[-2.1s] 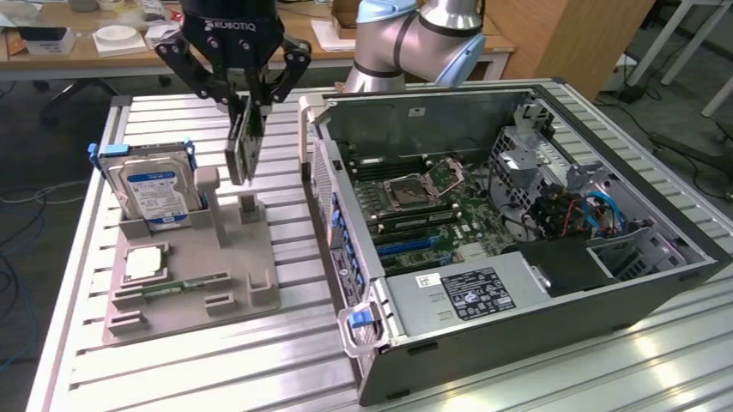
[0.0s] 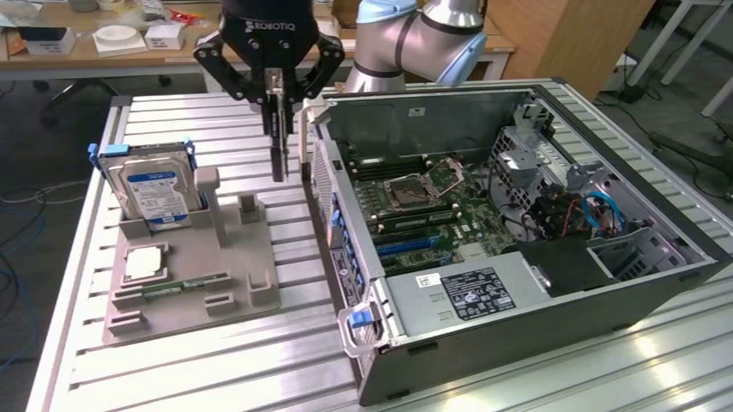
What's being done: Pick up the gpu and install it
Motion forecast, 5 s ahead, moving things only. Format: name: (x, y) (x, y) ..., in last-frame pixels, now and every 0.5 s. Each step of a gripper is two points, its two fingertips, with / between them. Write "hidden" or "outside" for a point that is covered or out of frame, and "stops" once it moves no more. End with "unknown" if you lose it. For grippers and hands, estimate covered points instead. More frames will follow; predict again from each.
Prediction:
graphics card: (277, 130) (286, 130) (294, 129) (303, 128) (313, 128) (323, 127) (329, 126) (334, 126) (340, 125) (344, 125) (347, 126)
gripper: (286, 132)/(270, 133) (293, 131)/(278, 132) (300, 130)/(285, 131) (308, 130)/(292, 131) (315, 129)/(300, 130) (326, 128)/(310, 129) (332, 128)/(317, 129) (337, 127)/(322, 128) (341, 127)/(326, 128) (344, 127)/(330, 128) (347, 127)/(332, 128)

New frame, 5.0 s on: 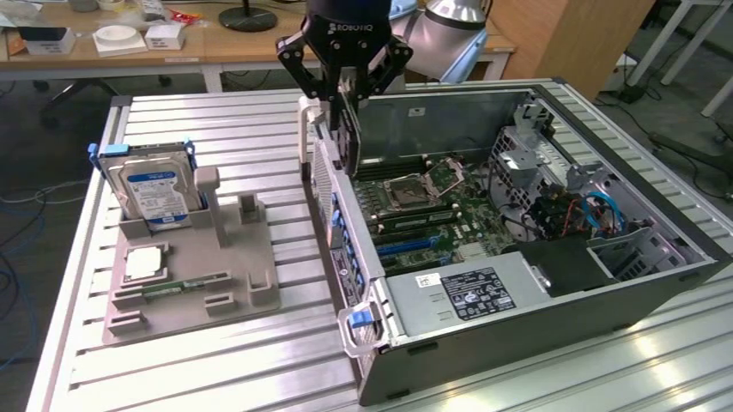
graphics card: (347, 126) (350, 126) (354, 126) (359, 125) (364, 125) (368, 124) (371, 124) (374, 124) (378, 123) (383, 122) (390, 122)
gripper: (347, 127)/(332, 128) (350, 127)/(335, 128) (353, 127)/(338, 128) (358, 126)/(344, 128) (363, 126)/(349, 127) (366, 126)/(352, 127) (369, 126)/(355, 127) (372, 126)/(358, 127) (376, 125)/(362, 127) (380, 125)/(366, 126) (384, 125)/(371, 126)

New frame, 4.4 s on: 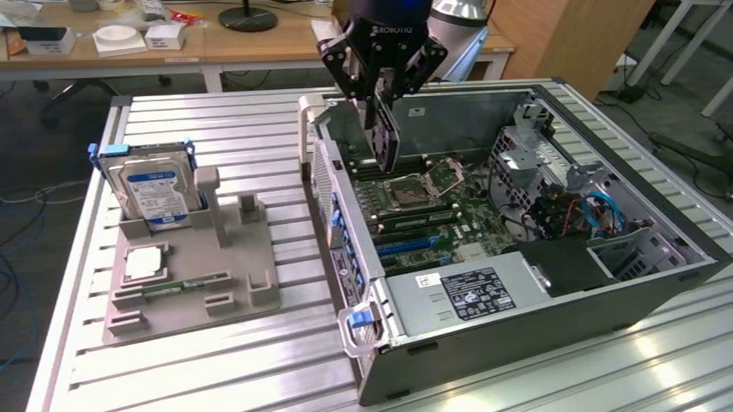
graphics card: (381, 122) (389, 122) (396, 121) (404, 120) (413, 119) (420, 118) (427, 117) (434, 116) (442, 115) (449, 114) (455, 113)
gripper: (379, 125)/(366, 126) (383, 125)/(370, 126) (391, 124)/(377, 126) (399, 124)/(386, 125) (408, 123)/(395, 124) (415, 122)/(402, 124) (423, 122)/(410, 123) (430, 121)/(418, 122) (438, 120)/(425, 122) (445, 120)/(432, 121) (451, 119)/(439, 121)

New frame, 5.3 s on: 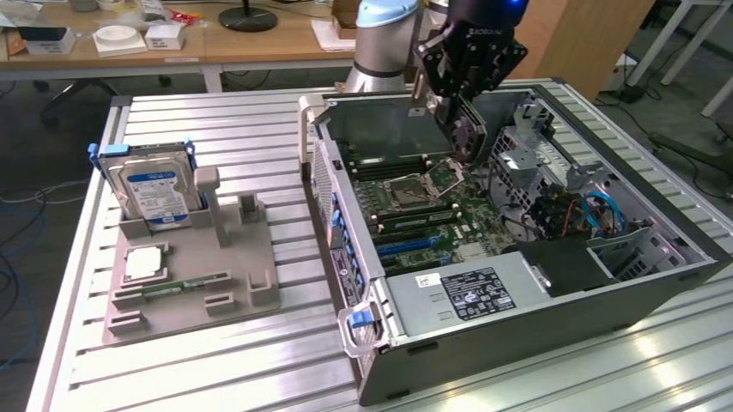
graphics card: (459, 113) (466, 112) (472, 111) (478, 111) (484, 110) (491, 109) (495, 109) stops
gripper: (455, 119)/(443, 120) (462, 118)/(450, 120) (469, 118)/(458, 119) (476, 117)/(464, 119) (483, 117)/(472, 118) (491, 116)/(480, 118) (497, 116)/(486, 117) stops

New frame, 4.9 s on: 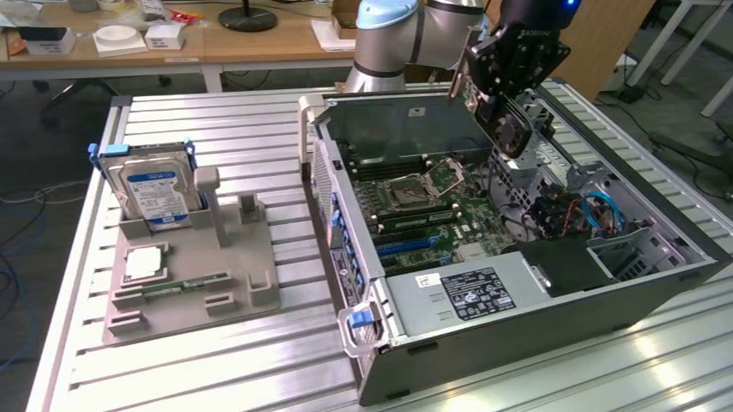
graphics card: (497, 109) (495, 109) (494, 109) (491, 110) (488, 111) (485, 111) (483, 112) (482, 114) (480, 116) stops
gripper: (497, 115)/(487, 117) (497, 116)/(486, 118) (495, 117)/(486, 119) (494, 117)/(486, 121) (493, 118)/(485, 123) (492, 120)/(485, 124) (490, 121)/(485, 126) (489, 122)/(484, 128) stops

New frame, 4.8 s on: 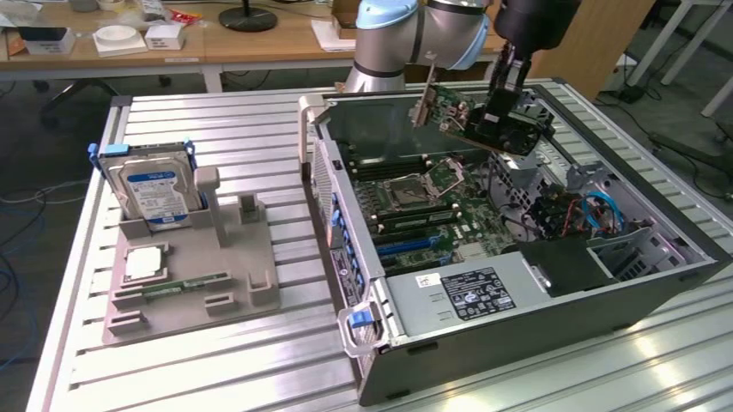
graphics card: (478, 119) (477, 120) (476, 122) (476, 123) (475, 125) (475, 125) (475, 126) (476, 127) (476, 128) (476, 130) (475, 134)

